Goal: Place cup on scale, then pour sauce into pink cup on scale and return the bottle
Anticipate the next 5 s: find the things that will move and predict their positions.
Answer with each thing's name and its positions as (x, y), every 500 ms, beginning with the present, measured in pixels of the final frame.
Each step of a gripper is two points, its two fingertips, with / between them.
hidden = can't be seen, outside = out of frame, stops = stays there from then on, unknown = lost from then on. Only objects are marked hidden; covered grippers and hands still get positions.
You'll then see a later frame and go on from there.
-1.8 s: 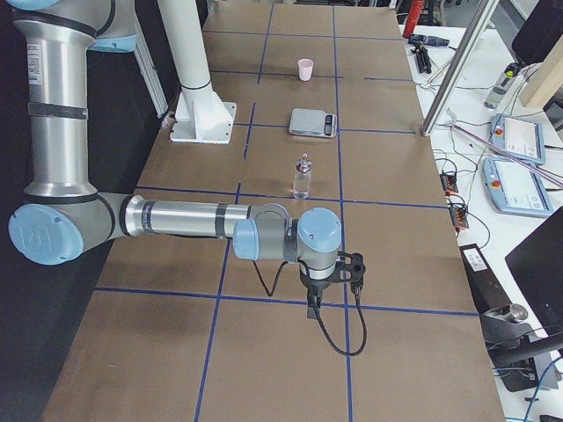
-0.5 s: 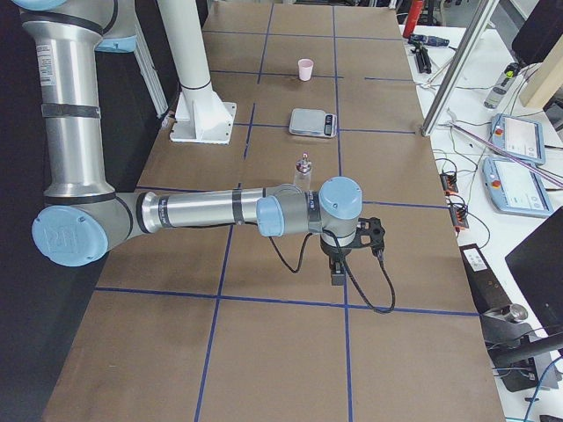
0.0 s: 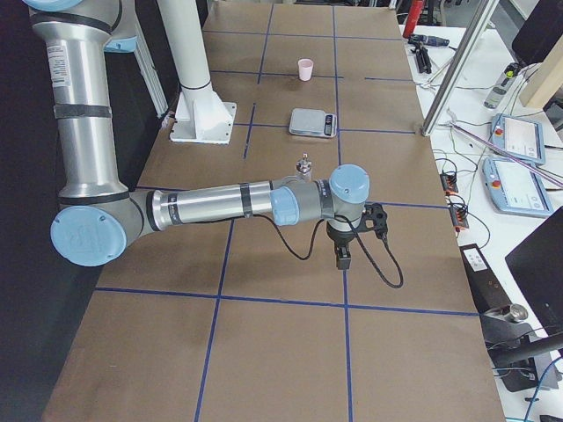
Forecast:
pink cup: (305, 69) (305, 69) (305, 69) (305, 69) (305, 69) (305, 69) (305, 69) (304, 69) (310, 63) (317, 68) (324, 76)
robot's left gripper: outside/(329, 5) (326, 21)/(323, 26) (318, 40)/(317, 47) (311, 51)/(312, 59) (310, 56)/(310, 64) (307, 59)/(308, 67) (305, 63)/(305, 69) (306, 66)/(306, 66) (310, 59)/(310, 59) (317, 56)/(317, 57) (325, 68)/(325, 69)
robot's right gripper: (335, 236)/(340, 265) (336, 235)/(341, 263) (338, 220)/(344, 247) (338, 217)/(344, 244) (337, 209)/(341, 237) (336, 202)/(338, 230) (335, 197)/(336, 224) (331, 188)/(331, 214) (316, 179)/(315, 204) (296, 164)/(293, 188) (286, 150)/(282, 171)

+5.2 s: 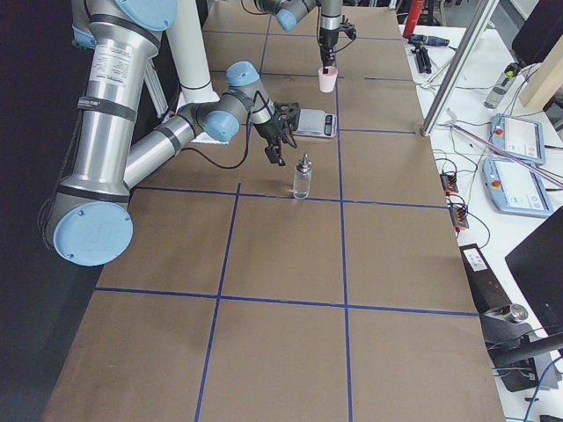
pink cup: (327, 79) (323, 91) (319, 103) (316, 107) stops
robot's left gripper: (326, 75)/(327, 75) (326, 87)/(326, 87) (319, 99)/(319, 100) (315, 103)/(315, 103) (313, 104)/(314, 104) (311, 95)/(314, 102) (317, 75)/(321, 84) (320, 60)/(323, 67) (321, 43)/(321, 51) (322, 32)/(321, 40) (324, 27)/(322, 36)
robot's right gripper: (286, 145)/(283, 165) (288, 139)/(286, 159) (285, 141)/(283, 160) (285, 142)/(284, 160) (284, 145)/(282, 163) (282, 149)/(280, 167) (282, 157)/(280, 174) (288, 163)/(287, 181) (291, 166)/(290, 184) (293, 171)/(292, 188) (294, 172)/(294, 188)

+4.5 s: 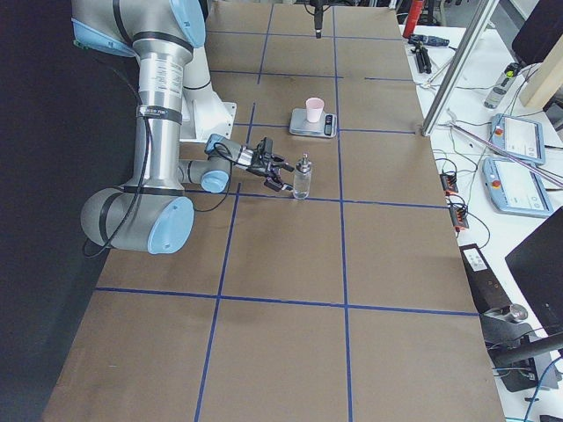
clear glass sauce bottle: (302, 178) (302, 178) (302, 178) (302, 178) (302, 178) (302, 178) (304, 172) (307, 160) (311, 148) (314, 140) (318, 137)
robot's left gripper: (322, 31)/(321, 40) (324, 27)/(323, 35) (324, 25)/(322, 34) (323, 24)/(321, 33) (322, 24)/(321, 32) (321, 23)/(320, 31) (321, 22)/(319, 31) stops
robot's right gripper: (293, 171)/(292, 188) (294, 172)/(294, 188) (298, 174)/(297, 190) (302, 170)/(301, 186) (305, 173)/(304, 188) (308, 173)/(307, 189) (310, 171)/(309, 184) (314, 161)/(314, 172) (317, 145)/(318, 156) (320, 137)/(322, 147) (323, 136)/(326, 144)

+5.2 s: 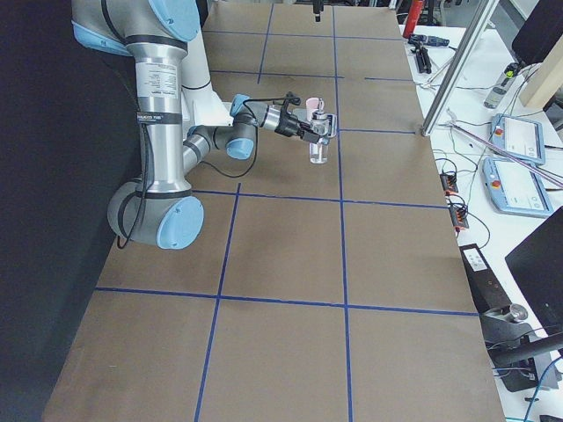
clear glass sauce bottle: (319, 136) (322, 132) (325, 127) (321, 123) (317, 119) (317, 120) (317, 120) (319, 120) (321, 120) stops
robot's left gripper: (324, 13)/(321, 23) outside/(326, 10) outside outside stops
robot's right gripper: (325, 136)/(329, 142) (328, 124)/(333, 127) (331, 130)/(335, 131) (327, 127)/(331, 127) (322, 122)/(326, 122) (322, 124)/(326, 123) (323, 125)/(326, 121) (325, 124)/(329, 116) (327, 124)/(330, 114) stops

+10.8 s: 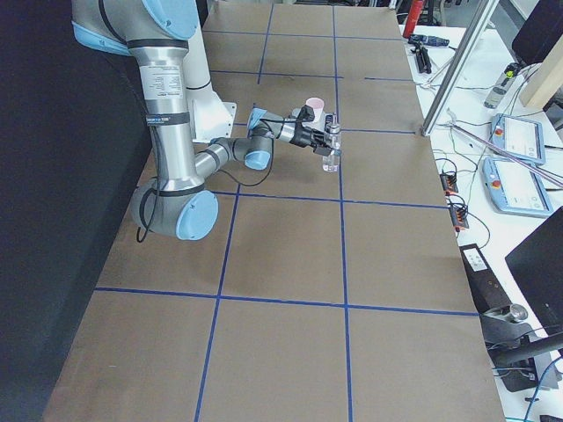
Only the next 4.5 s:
clear glass sauce bottle: (332, 146) (332, 162) (332, 171) (332, 175) (328, 177) (321, 178) (316, 178) (313, 179) stops
robot's right gripper: (337, 144)/(340, 152) (339, 162)/(339, 173) (339, 175)/(338, 187) (339, 175)/(337, 187) (337, 173)/(335, 186) (328, 175)/(325, 187) (323, 176)/(321, 189) (320, 176)/(318, 188) stops

